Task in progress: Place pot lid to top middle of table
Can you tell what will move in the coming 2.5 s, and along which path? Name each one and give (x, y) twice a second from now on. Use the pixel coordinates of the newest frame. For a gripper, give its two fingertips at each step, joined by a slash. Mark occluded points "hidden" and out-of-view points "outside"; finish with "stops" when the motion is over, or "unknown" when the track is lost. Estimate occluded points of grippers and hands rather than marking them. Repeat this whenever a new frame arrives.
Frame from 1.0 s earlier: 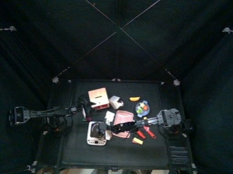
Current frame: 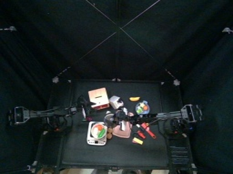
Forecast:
dark transparent pot lid: (111, 120) (120, 103) (125, 92) stops
right gripper: (110, 121)/(110, 118) (119, 104)/(120, 101) (125, 93)/(126, 91) (124, 91)/(125, 89) (123, 92)/(126, 88) (123, 93)/(126, 87)

